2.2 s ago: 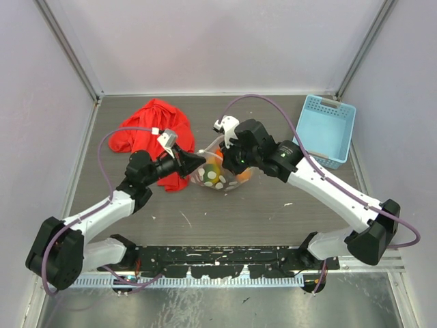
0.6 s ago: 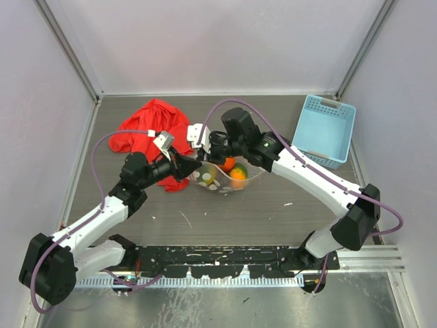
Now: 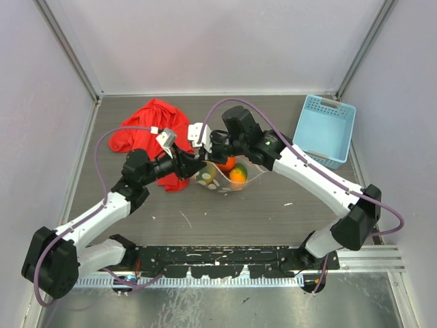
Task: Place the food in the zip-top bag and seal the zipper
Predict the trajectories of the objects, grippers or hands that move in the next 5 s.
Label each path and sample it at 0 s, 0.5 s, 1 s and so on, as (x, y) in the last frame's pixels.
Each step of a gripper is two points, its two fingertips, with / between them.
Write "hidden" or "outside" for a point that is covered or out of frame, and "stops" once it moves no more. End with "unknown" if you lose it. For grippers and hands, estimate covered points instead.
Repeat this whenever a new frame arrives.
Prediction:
clear polka-dot zip-top bag of fruit: (227, 173) (226, 173) (225, 174) (223, 172) (222, 172) (221, 172) (220, 171) (219, 170) (220, 169) (223, 169) (223, 170)
robot's left gripper: (202, 159)/(206, 162) (204, 160)/(204, 160) (201, 157)/(203, 159) (207, 154)/(211, 158) (212, 157)/(212, 157) (209, 154)/(210, 154) (202, 149)/(202, 149) (194, 146)/(195, 147) (189, 139)/(189, 139) (186, 126)/(186, 126) (174, 145)/(187, 136)
robot's right gripper: (199, 159)/(199, 155) (202, 157)/(202, 154) (213, 154)/(213, 151) (211, 154)/(212, 151) (211, 157)/(211, 154) (216, 156)/(216, 153) (225, 158)/(226, 155) (239, 161)/(241, 158) (246, 164)/(247, 162) (251, 167)/(253, 165) (247, 164)/(249, 162)

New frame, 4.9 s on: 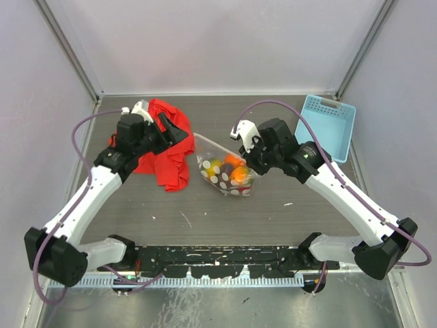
clear polka-dot zip-top bag of fruit: (224, 169) (220, 174) (217, 176) (219, 170) (221, 163) (224, 156) (221, 166) (208, 179) (205, 185) stops
robot's left gripper: (173, 142)/(187, 134) (195, 161)/(208, 149) (201, 169)/(211, 159) (207, 161)/(207, 161) (203, 148)/(203, 148) (226, 130)/(226, 130) (216, 153)/(217, 153) (189, 176)/(190, 175) (172, 193)/(181, 187) (131, 172)/(152, 162) (104, 162)/(129, 153)
robot's right gripper: (248, 164)/(250, 162) (235, 172)/(237, 169) (226, 181)/(228, 178) (226, 182)/(228, 180) (231, 178)/(233, 175) (253, 158)/(255, 156) (235, 183)/(237, 179) (226, 176)/(240, 159) (261, 154)/(286, 149) (296, 141)/(325, 147) (317, 146)/(346, 157)

